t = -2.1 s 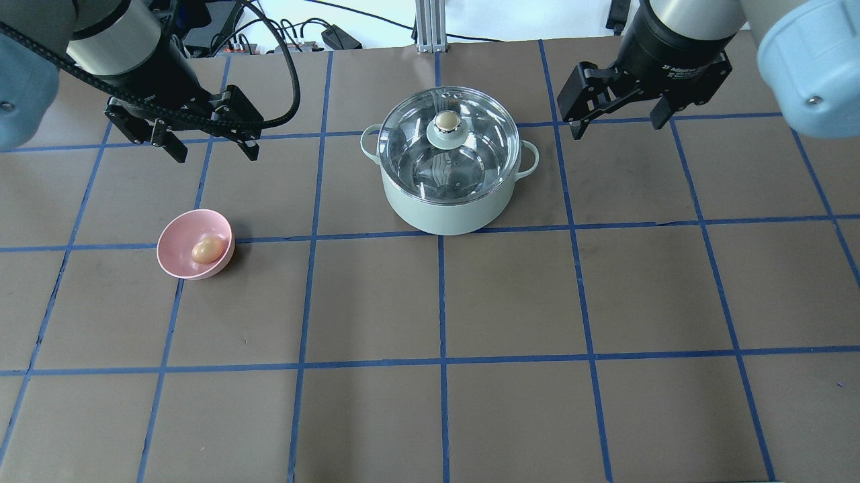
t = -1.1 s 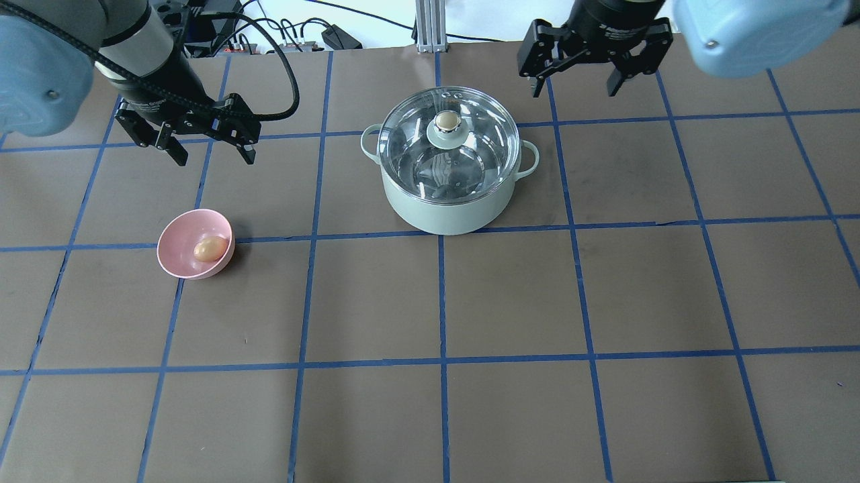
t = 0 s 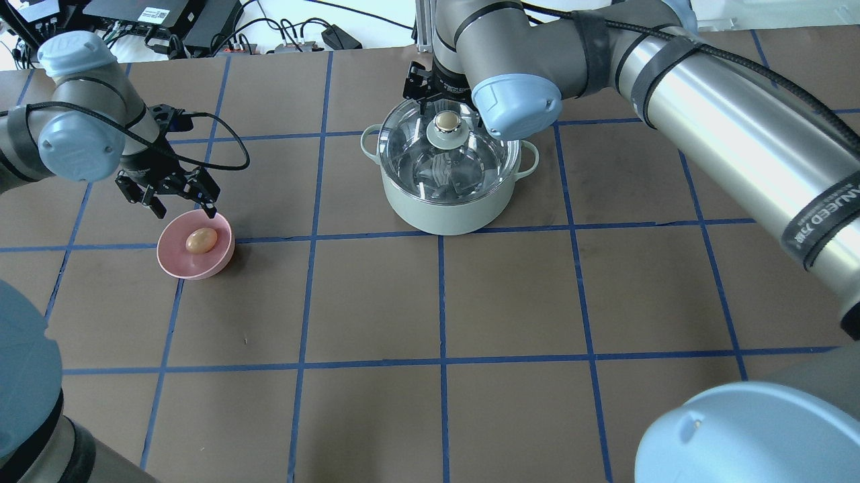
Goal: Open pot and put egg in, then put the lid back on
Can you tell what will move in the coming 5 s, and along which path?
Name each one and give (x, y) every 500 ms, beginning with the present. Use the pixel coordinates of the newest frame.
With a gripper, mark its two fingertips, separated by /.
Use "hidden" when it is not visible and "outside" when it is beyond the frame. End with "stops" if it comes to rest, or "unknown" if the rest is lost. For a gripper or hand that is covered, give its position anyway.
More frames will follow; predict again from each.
brown egg: (202, 240) (206, 247) (204, 245) (202, 245) (200, 243) (194, 237) (191, 228) (258, 167) (341, 130) (428, 146) (439, 159)
glass pot lid: (449, 145) (449, 145) (451, 142) (460, 133) (488, 126) (574, 117) (658, 109) (682, 116) (706, 124) (725, 132) (734, 129)
robot's left gripper: (172, 221)/(217, 221) (176, 233)/(220, 234) (179, 239)/(222, 240) (184, 243)/(225, 244) (194, 247)/(220, 247) (196, 246)/(218, 247) (178, 221)/(201, 222) (224, 156)/(249, 156) (329, 112)/(355, 115) (427, 142)/(451, 147) (436, 166)/(458, 171)
robot's right gripper: (426, 113)/(478, 126) (426, 119)/(474, 131) (435, 123)/(462, 130) (440, 110)/(469, 115) (503, 95)/(534, 97) (581, 90)/(613, 89) (648, 84)/(681, 81) (662, 88)/(696, 84) (683, 101)/(718, 97) (711, 109)/(745, 104) (728, 105)/(762, 101)

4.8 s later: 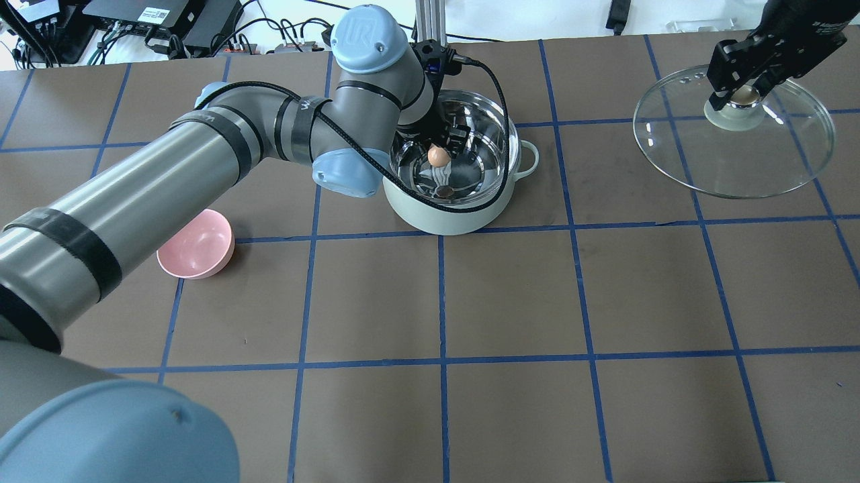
brown egg: (438, 156) (442, 167) (449, 177) (460, 185) (468, 191) stops
glass pot lid: (734, 131) (735, 124) (728, 118) (713, 113) (670, 109) (554, 103) (485, 109) (457, 126) (449, 136) stops
robot's left gripper: (435, 160)/(458, 166) (436, 170)/(458, 175) (427, 160)/(471, 166) (414, 151)/(465, 157) (328, 172)/(388, 175) (238, 186)/(304, 187) (210, 185)/(278, 186) (209, 186)/(277, 186) (204, 182)/(273, 183) (195, 174)/(266, 175) (194, 173)/(266, 174)
robot's right gripper: (726, 106)/(760, 101) (729, 102)/(764, 98) (719, 96)/(753, 93) (712, 93)/(746, 90) (634, 67)/(670, 69) (525, 65)/(558, 70) (455, 88)/(485, 96) (440, 101)/(467, 111) (439, 107)/(466, 117) (433, 114)/(460, 124) (433, 117)/(460, 126)

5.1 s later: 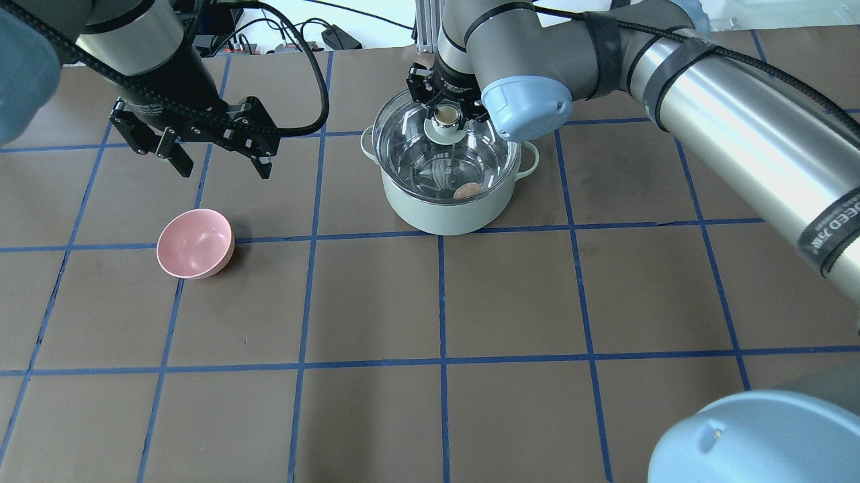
robot's right gripper: (433, 118)/(460, 127) (434, 121)/(461, 130) (434, 123)/(461, 132) (435, 123)/(462, 133) (434, 122)/(461, 131) (434, 121)/(461, 131) (425, 116)/(472, 132) (462, 91)/(517, 104) (579, 71)/(649, 75) (630, 83)/(711, 83) (626, 92)/(707, 91)

